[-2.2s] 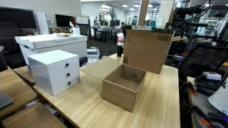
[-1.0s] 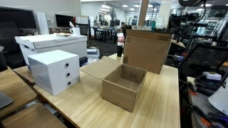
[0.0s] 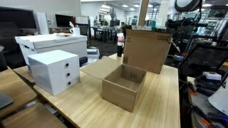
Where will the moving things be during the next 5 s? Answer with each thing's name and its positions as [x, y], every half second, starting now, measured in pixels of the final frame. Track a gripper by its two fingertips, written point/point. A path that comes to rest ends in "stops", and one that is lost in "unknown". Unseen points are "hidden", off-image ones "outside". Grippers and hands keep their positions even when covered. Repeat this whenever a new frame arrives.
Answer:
large cardboard box: [147, 49] [147, 49] [147, 49] [147, 49] [143, 48] [140, 47] [138, 46] [141, 44] [142, 40] [144, 37] [145, 33]
gripper: [176, 46]/[163, 47] [174, 48]/[165, 48] [170, 49]/[167, 49] [168, 49]/[167, 49] [165, 46]/[164, 46] [162, 44]/[160, 44] [160, 44]/[159, 44] [163, 39]/[162, 39] [165, 36]/[164, 36] [166, 29]/[165, 29] [166, 21]/[165, 21]

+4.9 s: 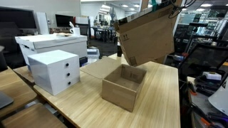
large cardboard box: [145, 34] [143, 32] [141, 30] [140, 30] [138, 30] [139, 32] [141, 34] [142, 36] [143, 36] stops
colorful toy blocks: hidden hidden hidden hidden hidden [140, 44] [141, 45] [143, 47] stops
gripper: [166, 23]/[165, 23] [163, 17]/[163, 17] [160, 13]/[159, 13] [158, 10]/[157, 10] [155, 7]/[154, 8] [154, 9]/[154, 10] stops

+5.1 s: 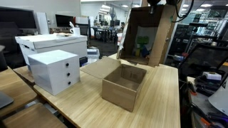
large cardboard box: [145, 36] [143, 37] [142, 36] [140, 35] [140, 33] [141, 33] [141, 33] [140, 33] [140, 33] stops
colorful toy blocks: [142, 47] [141, 48] [140, 46] [139, 44] [139, 43] [140, 46] [141, 45] [140, 44] [139, 44] stops
gripper: [153, 10]/[153, 11] [152, 12]/[151, 13] [150, 11]/[149, 12] [148, 8]/[148, 9] [148, 5]/[148, 6] [149, 4]/[148, 5] [148, 4]/[148, 5] [147, 2]/[147, 4] [146, 2]/[146, 3] [145, 1]/[145, 3] outside/[144, 1]

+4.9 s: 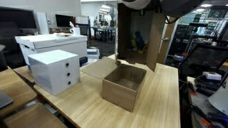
large cardboard box: [139, 32] [138, 32] [137, 32] [136, 31] [135, 30] [135, 29] [135, 28] [134, 27] stops
green and white carton: hidden hidden hidden hidden hidden hidden hidden hidden [123, 65] [138, 85] [138, 85]
colorful toy blocks: [139, 42] [138, 42] [137, 41] [137, 40] [137, 38] [137, 38] [137, 37] [136, 36] hidden hidden hidden
gripper: [145, 0]/[145, 2] outside/[144, 2] outside/[143, 1] outside/[141, 1] outside outside outside outside outside outside outside

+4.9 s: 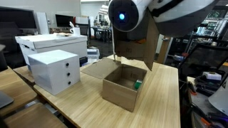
large cardboard box: [134, 25] [135, 25] [136, 24] [138, 23] [139, 23] [139, 22] stops

